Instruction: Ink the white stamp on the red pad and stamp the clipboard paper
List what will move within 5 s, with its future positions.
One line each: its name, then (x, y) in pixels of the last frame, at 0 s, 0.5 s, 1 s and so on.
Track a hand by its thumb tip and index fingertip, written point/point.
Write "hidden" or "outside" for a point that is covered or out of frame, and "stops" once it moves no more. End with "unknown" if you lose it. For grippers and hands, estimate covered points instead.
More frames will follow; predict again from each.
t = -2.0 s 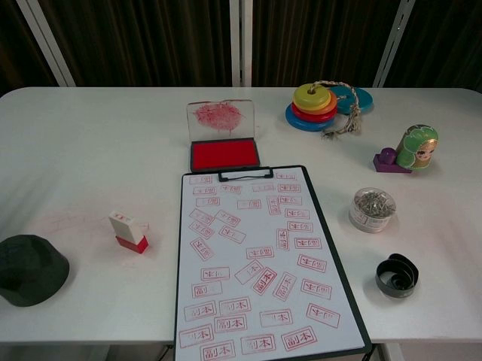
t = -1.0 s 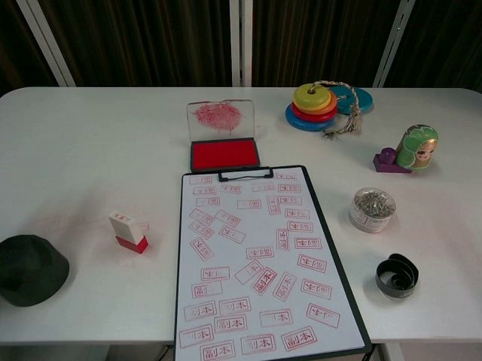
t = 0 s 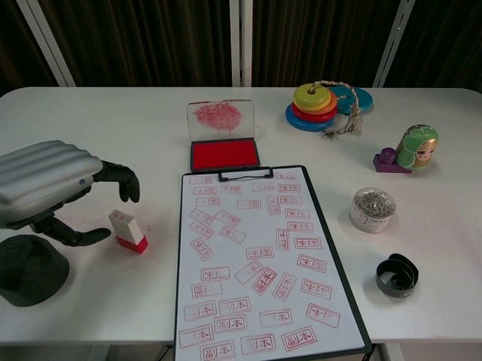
white stamp with red base: (129, 232) (129, 232) (129, 232) (131, 228) (153, 197) (200, 133) (210, 135) (217, 141) (216, 141) (220, 142) (236, 147)
left robot hand: (110, 232)/(136, 201) (118, 233)/(135, 212) (123, 234)/(135, 218) (128, 230)/(137, 217) (152, 198)/(158, 185) (200, 133)/(205, 120) (212, 133)/(215, 122) (219, 140)/(222, 128) (217, 145)/(221, 128) (221, 147)/(225, 128) (236, 151)/(241, 130)

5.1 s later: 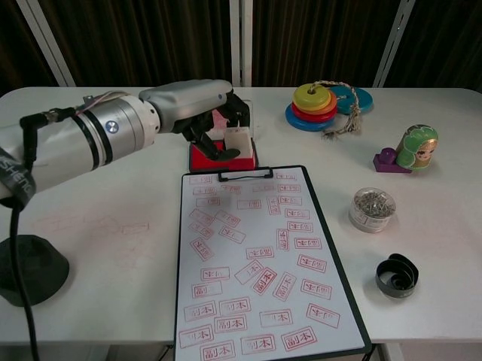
white stamp with red base: (240, 148) (241, 195) (248, 198) (256, 204) (256, 204) (255, 205) (255, 206) (248, 184) (222, 156) (142, 170) (103, 205)
left robot hand: (240, 152)/(244, 131) (242, 200)/(248, 178) (249, 203)/(254, 182) (258, 208)/(261, 187) (257, 208)/(261, 187) (257, 212)/(261, 191) (256, 214)/(261, 192) (249, 191)/(253, 168) (222, 162)/(226, 138) (142, 176)/(145, 153) (102, 211)/(107, 193)

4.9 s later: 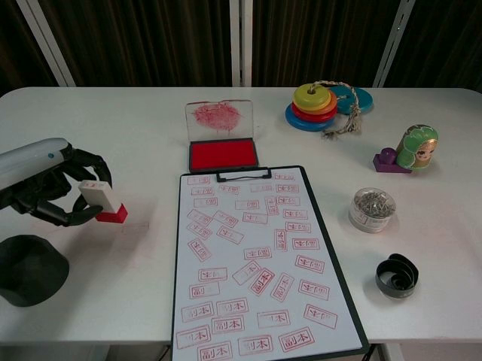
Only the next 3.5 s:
white stamp with red base: (103, 202) (101, 221) (100, 229) (98, 230) (98, 232) (104, 232) stops
left robot hand: (102, 208)/(108, 189) (100, 227)/(104, 209) (98, 236)/(103, 216) (96, 237)/(101, 218) (96, 239)/(102, 219) (92, 237)/(108, 205) (89, 232)/(115, 187) outside

